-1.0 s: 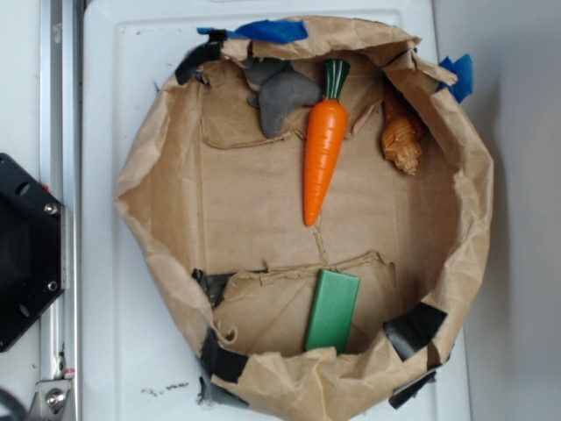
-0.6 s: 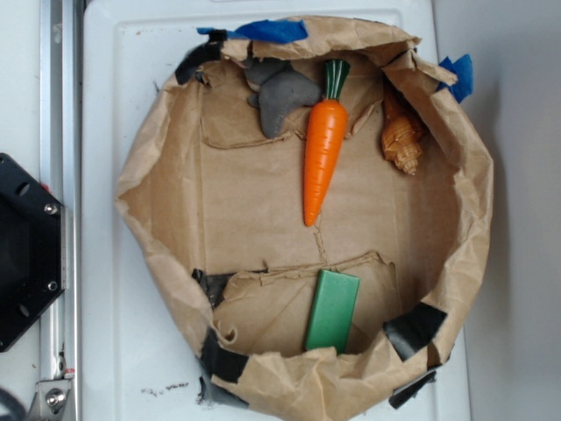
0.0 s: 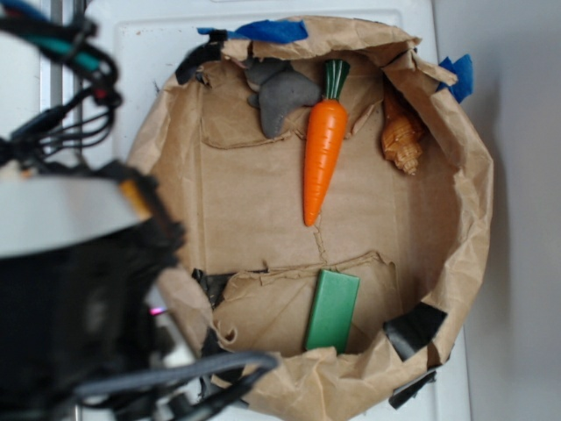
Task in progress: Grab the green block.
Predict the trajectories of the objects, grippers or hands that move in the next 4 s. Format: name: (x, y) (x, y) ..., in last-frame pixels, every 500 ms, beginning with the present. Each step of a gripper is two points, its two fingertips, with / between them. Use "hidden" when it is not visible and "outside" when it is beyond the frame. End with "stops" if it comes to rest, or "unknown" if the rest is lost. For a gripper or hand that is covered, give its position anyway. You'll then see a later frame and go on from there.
green block: (332, 313) (332, 313) (332, 313) (332, 313) hidden hidden hidden hidden (286, 256)
black robot gripper: (127, 268)/(140, 346) (238, 185)/(246, 272) (264, 189)/(268, 273) (291, 192)/(290, 274) (310, 225)/(305, 295) (328, 264)/(319, 322) (330, 278)/(320, 327) (310, 255)/(304, 301) (289, 232)/(288, 275)

